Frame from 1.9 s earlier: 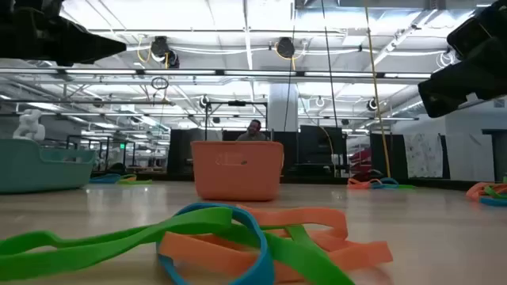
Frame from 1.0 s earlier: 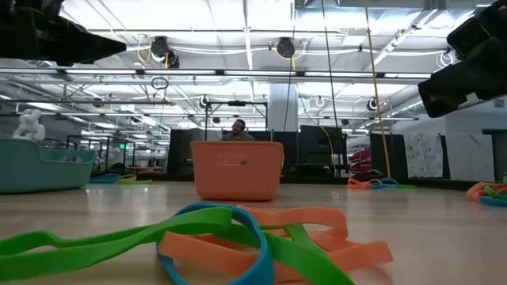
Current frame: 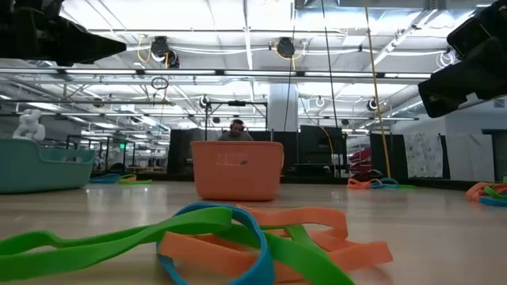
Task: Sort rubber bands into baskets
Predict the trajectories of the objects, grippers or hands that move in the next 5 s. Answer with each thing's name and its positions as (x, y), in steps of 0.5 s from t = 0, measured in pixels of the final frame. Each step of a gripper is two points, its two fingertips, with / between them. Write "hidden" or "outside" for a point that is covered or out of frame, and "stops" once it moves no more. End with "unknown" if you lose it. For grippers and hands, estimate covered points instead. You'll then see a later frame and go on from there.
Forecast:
robot's left gripper: (126, 47)/(126, 47) (126, 47)/(126, 47) (123, 23)/(123, 23) (121, 11)/(121, 11) (145, 64)/(145, 64) (169, 87)/(169, 86) (180, 80)/(180, 80) (179, 86)/(180, 85) (184, 93)/(188, 87) (188, 86)/(191, 77) (187, 88)/(191, 80)
robot's right gripper: (430, 82)/(419, 89) (430, 82)/(419, 89) (426, 65)/(415, 74) (406, 56)/(399, 66) (381, 76)/(378, 82) (349, 95)/(350, 96) (341, 138)/(344, 138) (338, 155)/(342, 156) (342, 171)/(349, 170) (348, 187)/(356, 185) (344, 180)/(349, 179)

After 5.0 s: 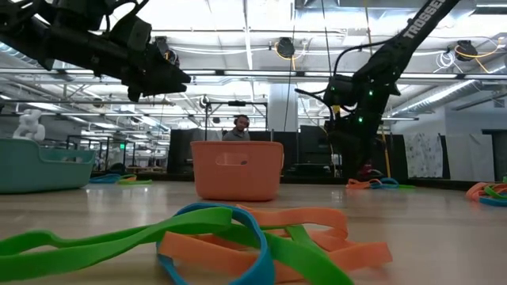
orange rubber band: (363, 184) (363, 184) (363, 184) (353, 174) (342, 165) (309, 139) (276, 113) (251, 108) (256, 111) (253, 108) hidden
orange rubber band: (357, 186) (357, 186) (357, 186) (349, 186) (340, 185) (338, 186) stops
robot's left gripper: (187, 88)/(191, 80) (187, 88)/(191, 80) (186, 91)/(190, 83) (186, 91)/(190, 83) (178, 110)/(182, 101) (184, 95)/(187, 86) (183, 98)/(185, 90) (184, 95)/(186, 86) (190, 70)/(191, 60) stops
robot's right gripper: (344, 180)/(349, 179) (338, 173)/(343, 173) (344, 186)/(354, 186) (354, 187)/(355, 187) (336, 147)/(336, 147) (314, 123)/(314, 123) (259, 82)/(259, 82) (237, 89)/(237, 89) (239, 89)/(239, 89) (238, 88)/(238, 88) (236, 85)/(240, 91)

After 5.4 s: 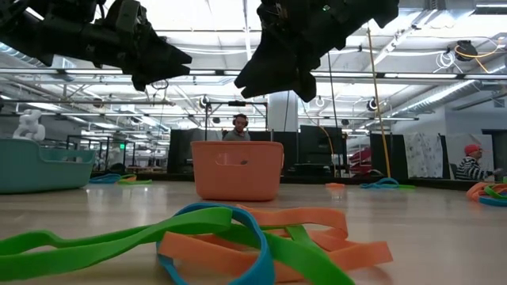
robot's left gripper: (191, 70)/(192, 59) (191, 68)/(192, 58) (192, 59)/(193, 45) (190, 39)/(185, 21) (192, 31)/(187, 16) (193, 34)/(188, 19) stops
robot's right gripper: (237, 85)/(242, 94) (331, 86)/(334, 99) (471, 94)/(467, 108) outside outside outside outside outside outside outside outside

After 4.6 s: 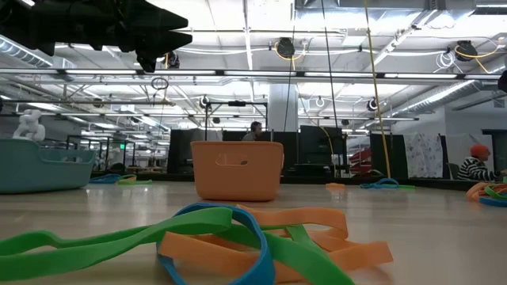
orange rubber band: hidden hidden hidden hidden hidden (264, 70) (229, 119) (239, 136) hidden hidden hidden
robot's left gripper: (192, 37)/(187, 23) (192, 38)/(187, 23) (192, 38)/(187, 23) (192, 38)/(187, 23) (192, 38)/(187, 23) (192, 61)/(188, 49) (189, 83)/(187, 74) (189, 83)/(188, 75) (189, 84)/(188, 75) (154, 83)/(143, 66) (36, 68)/outside
robot's right gripper: outside outside outside outside outside (260, 74)/(260, 74) (232, 127)/(232, 127) (244, 132)/(246, 133) (244, 122)/(252, 126) (199, 39)/(205, 55) (162, 73)/(170, 85)

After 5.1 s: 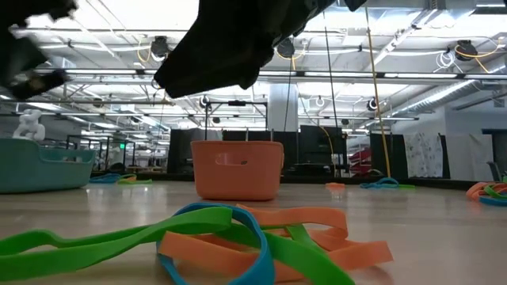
orange rubber band: hidden hidden hidden hidden hidden hidden (98, 57) (113, 66) (131, 71) (198, 110) (237, 144)
robot's left gripper: outside outside outside outside outside (93, 63)/(93, 63) (120, 42)/(120, 42) (126, 47)/(126, 47) (127, 51)/(123, 47) (90, 81)/(53, 62) (94, 115)/(68, 110)
robot's right gripper: (162, 78)/(170, 89) (150, 51)/(160, 68) (151, 52)/(161, 68) (152, 52)/(161, 68) (151, 52)/(161, 68) (119, 16)/(135, 39) (123, 23)/(140, 44) (132, 42)/(146, 57) (151, 59)/(152, 59) (235, 103)/(235, 103) (245, 133)/(246, 133)

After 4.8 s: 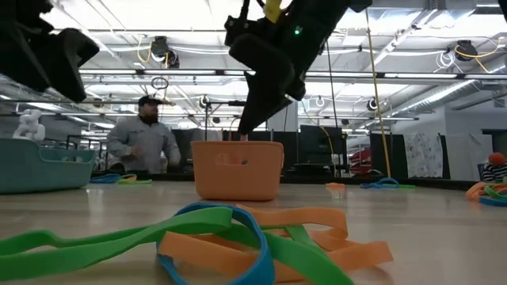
orange rubber band: (290, 224) (290, 224) (290, 224) (290, 224) (290, 224) (290, 224) (290, 224) (290, 224) (290, 224) (287, 212) (272, 197)
robot's left gripper: (83, 103)/(47, 93) (102, 115)/(83, 114) (127, 100)/(129, 98) (129, 119)/(130, 113) (144, 66)/(123, 43) (177, 34)/(150, 18) (175, 38)/(148, 21) (174, 40)/(147, 23) (148, 87)/(121, 74) stops
robot's right gripper: (243, 131)/(243, 131) (251, 135)/(253, 134) (243, 115)/(246, 114) (228, 86)/(228, 90) (242, 44)/(239, 55) (244, 151)/(237, 153) (233, 151)/(226, 152) (236, 152)/(224, 153) (238, 158)/(225, 159) (247, 219)/(235, 210) (222, 160)/(222, 160)

